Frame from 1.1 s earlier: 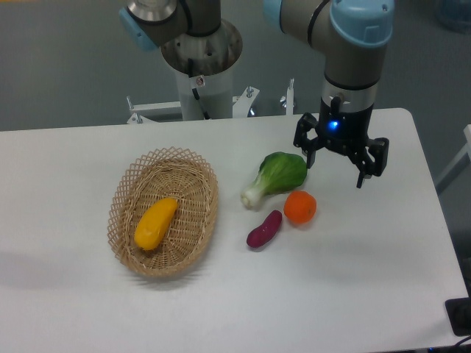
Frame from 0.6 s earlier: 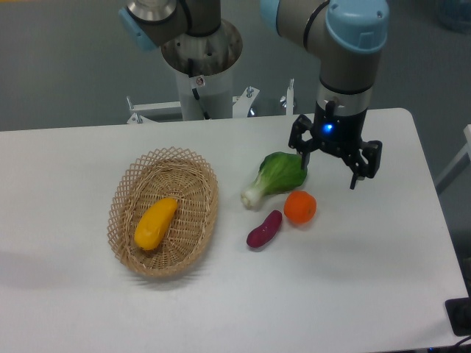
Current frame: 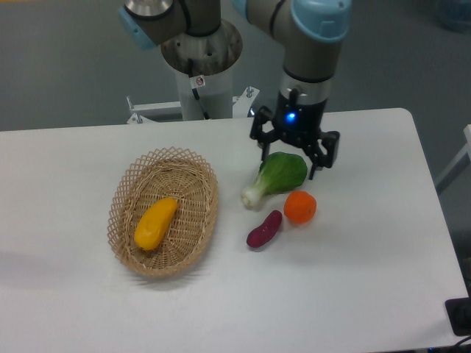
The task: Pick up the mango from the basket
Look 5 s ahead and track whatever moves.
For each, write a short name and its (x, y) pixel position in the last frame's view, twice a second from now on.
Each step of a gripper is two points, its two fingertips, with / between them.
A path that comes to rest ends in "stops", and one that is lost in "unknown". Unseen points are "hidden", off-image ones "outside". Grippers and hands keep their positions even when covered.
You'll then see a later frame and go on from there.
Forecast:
yellow mango: (155, 224) (155, 224) (155, 224) (155, 224) (155, 224) (155, 224) (155, 224) (154, 224) (157, 225) (188, 227) (260, 219)
gripper: (312, 174)/(268, 157) (263, 186)/(219, 170) (222, 197)/(181, 181) (194, 222)/(156, 208) (176, 232)/(140, 216) (168, 232)/(134, 216) (165, 233)/(132, 216) (163, 233)/(140, 223) (161, 234)/(142, 226) (189, 235)/(168, 227) (277, 223)/(254, 215)

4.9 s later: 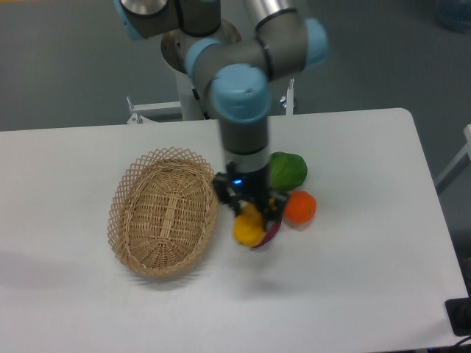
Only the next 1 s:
yellow mango: (255, 220) (296, 211) (337, 202)
gripper: (267, 228)/(244, 220) (332, 199)/(308, 190) (355, 208)/(330, 198)

